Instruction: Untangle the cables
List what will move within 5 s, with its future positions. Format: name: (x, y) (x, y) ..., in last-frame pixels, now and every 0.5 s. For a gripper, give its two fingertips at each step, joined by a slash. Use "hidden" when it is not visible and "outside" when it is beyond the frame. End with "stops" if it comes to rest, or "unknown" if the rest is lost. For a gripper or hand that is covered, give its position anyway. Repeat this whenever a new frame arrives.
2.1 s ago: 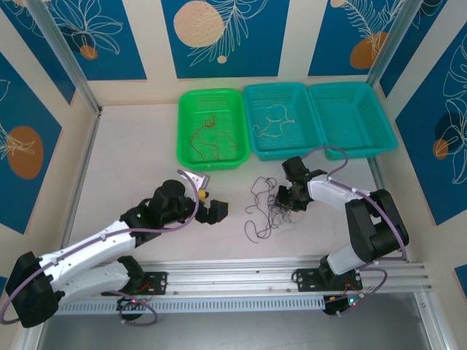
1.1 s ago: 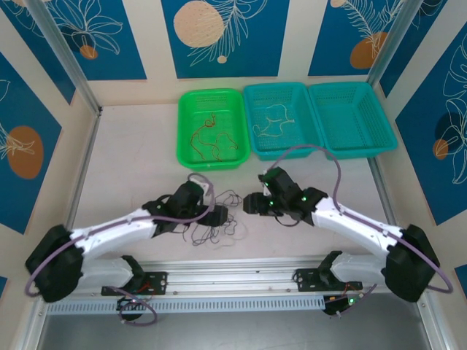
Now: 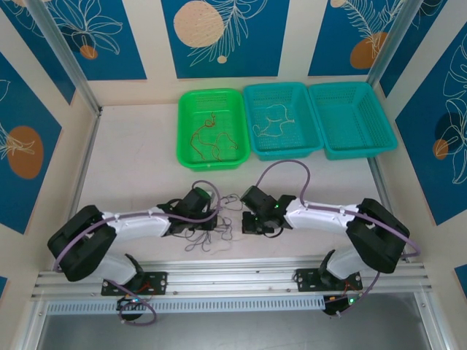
white cable: (229, 225) (259, 208) (312, 159) (331, 102) (323, 74) (292, 105) (279, 129) (279, 133) stops
white cable: (216, 222) (208, 220) (198, 218) (192, 220) (195, 221) (195, 221) (195, 221) (195, 221) (195, 221) (196, 220) (221, 202)
black cable: (210, 227) (205, 223) (194, 222) (181, 225) (179, 227) (179, 227) (179, 227) (179, 227) (178, 226) (177, 225) (181, 221)
black cable: (212, 222) (201, 219) (184, 217) (177, 219) (174, 222) (174, 222) (174, 222) (174, 222) (174, 222) (174, 220) (177, 217)
black cable: (215, 217) (205, 214) (185, 210) (178, 212) (176, 213) (176, 213) (176, 213) (176, 213) (176, 213) stops
robot's left gripper: (215, 220)/(215, 220) (193, 213)/(194, 213) (173, 220)/(174, 219) (163, 220)/(163, 220) (154, 213)/(170, 207) (175, 194)/(191, 193) (166, 203)/(187, 200) (157, 221)/(181, 214) (162, 225)/(174, 222) (168, 223)/(168, 223) (169, 219)/(170, 219)
robot's right gripper: (247, 228)/(247, 228) (283, 200)/(283, 200) (324, 168)/(325, 168) (355, 108)/(355, 108) (347, 66)/(347, 66) (303, 92)/(303, 92) (286, 115)/(295, 122) (234, 199)/(244, 199) (203, 221)/(216, 221) (211, 220)/(213, 220) (245, 201)/(245, 201)

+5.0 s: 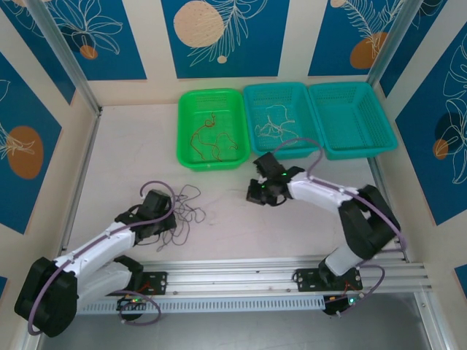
white cable: (223, 201) (279, 178) (300, 167) (294, 129) (284, 108) (277, 115) (274, 122) stops
robot's left gripper: (169, 219)/(169, 219) (162, 221)/(162, 221) (158, 216)/(172, 212) (179, 184)/(194, 182) (206, 189)/(220, 192) (191, 196)/(207, 198) (152, 201)/(173, 195) (159, 219)/(169, 215) (175, 217)/(175, 217) (176, 217)/(176, 217) (170, 219)/(171, 219)
robot's right gripper: (249, 199)/(250, 199) (306, 176)/(306, 176) (313, 171)/(314, 171) (310, 132)/(310, 132) (299, 90)/(299, 91) (281, 95)/(291, 102) (263, 139)/(274, 141) (211, 201)/(222, 200) (197, 204)/(210, 203) (188, 216)/(200, 213) (197, 219)/(198, 219)

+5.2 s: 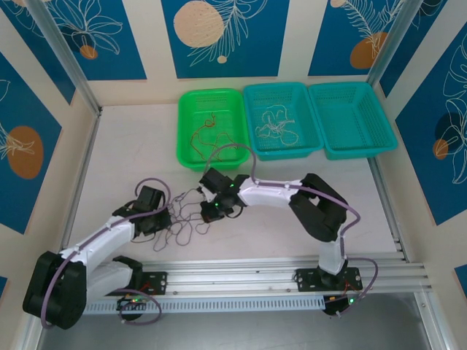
black cable: (188, 221) (206, 210) (223, 201) (232, 197) (242, 193) (257, 192) (331, 195) (331, 174) (345, 139) (341, 108) (342, 114)
black cable: (175, 216) (168, 217) (161, 217) (168, 218) (175, 218) (177, 218) (158, 210) (170, 205) stops
black cable: (180, 214) (173, 214) (168, 214) (174, 213) (180, 212) (182, 211) (162, 207) (173, 206) stops
robot's left gripper: (164, 221)/(164, 221) (151, 221)/(151, 221) (147, 214)/(149, 213) (139, 217)/(149, 211) (158, 215)/(177, 204) (163, 211)/(163, 211) (132, 207)/(132, 207) (155, 193)/(173, 188) (182, 171)/(201, 176) (194, 177)/(213, 189) (196, 178)/(215, 190)
robot's right gripper: (206, 218)/(206, 218) (259, 200)/(260, 200) (293, 183)/(293, 183) (321, 163)/(322, 164) (296, 174)/(297, 174) (326, 170)/(327, 170) (380, 150)/(381, 150) (368, 132)/(368, 132) (382, 67)/(382, 68) outside (374, 52)/(375, 53)

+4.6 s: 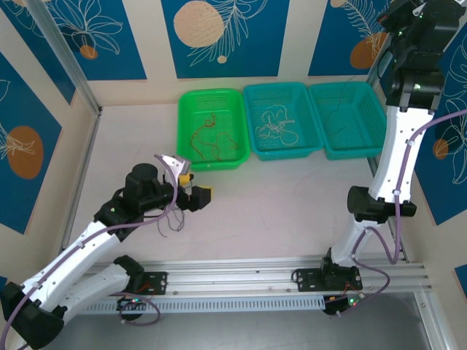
black cable: (340, 102) (343, 117) (336, 119) stops
black cable: (170, 204) (170, 204) (170, 204) (170, 204) (170, 204) (170, 204) (170, 204) (172, 204) (182, 206) (200, 215) (196, 221)
robot's left gripper: (194, 177)/(213, 189) (196, 178)/(215, 191) (194, 179)/(212, 192) (173, 182)/(197, 188) (145, 195)/(171, 188) (156, 203)/(168, 196) (163, 198)/(163, 198) (161, 198)/(161, 198) (147, 202)/(147, 202) (141, 201)/(142, 201) (160, 181)/(160, 181)
robot's right gripper: outside (370, 66)/(370, 66) (353, 106)/(353, 107) (344, 106)/(352, 117) (262, 125)/(272, 128) (194, 199)/(204, 195) (178, 214)/(186, 206) (175, 207)/(175, 206) (208, 195)/(209, 194) (267, 168)/(267, 168) (215, 193)/(223, 186)

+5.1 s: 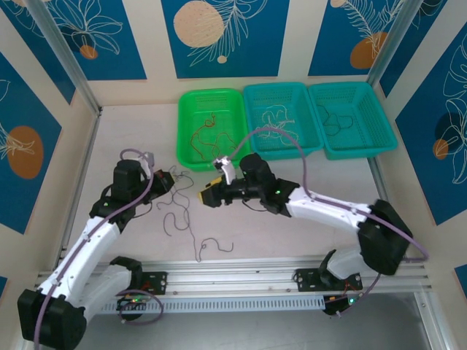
black cable: (195, 222) (202, 213) (210, 197) (243, 164) (312, 94) (337, 93) (338, 109) (337, 125) stops
robot's left gripper: (173, 177)/(173, 177) (181, 172)/(181, 172) (176, 170)/(188, 171) (206, 180)/(216, 199) (212, 182)/(223, 209) (209, 184)/(221, 212) (207, 185)/(220, 212) (202, 183)/(218, 208) (188, 180)/(210, 197) (156, 192)/(179, 190) (165, 200)/(174, 199)
robot's right gripper: (199, 194)/(207, 187) (183, 193)/(183, 193) (203, 166)/(204, 166) (253, 117)/(254, 117) (340, 33)/(340, 33) (365, 33)/(365, 34) (347, 92)/(347, 92) (340, 100)/(349, 108) (341, 92)/(351, 101) (294, 110)/(305, 115) (232, 172)/(243, 171)

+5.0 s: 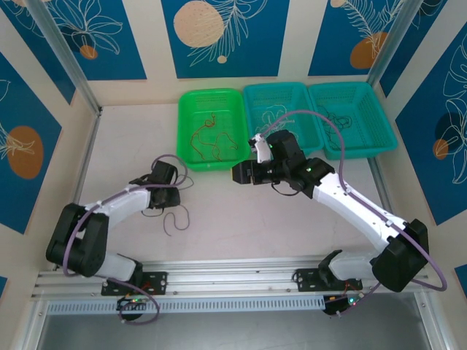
black cable: (176, 204) (179, 202) (194, 193) (213, 189) (227, 174) (249, 150) (314, 97) (348, 103) (342, 123) (338, 129) (338, 129)
robot's left gripper: (166, 200)/(174, 199) (173, 198)/(173, 198) (194, 182)/(194, 182) (210, 184)/(210, 184) (205, 177)/(215, 184) (211, 177)/(220, 194) (213, 177)/(223, 198) (212, 178)/(225, 197) (200, 180)/(220, 195) (146, 178)/(174, 180) (129, 183)/(156, 184)
robot's right gripper: (232, 173)/(243, 172) (232, 173)/(243, 173) (231, 166)/(242, 167) (228, 168)/(235, 169) (234, 161)/(235, 161) (267, 113)/(267, 113) (345, 54)/(346, 54) (372, 66)/(372, 67) (338, 102)/(343, 115) (334, 129)/(345, 140) (305, 169)/(322, 172)

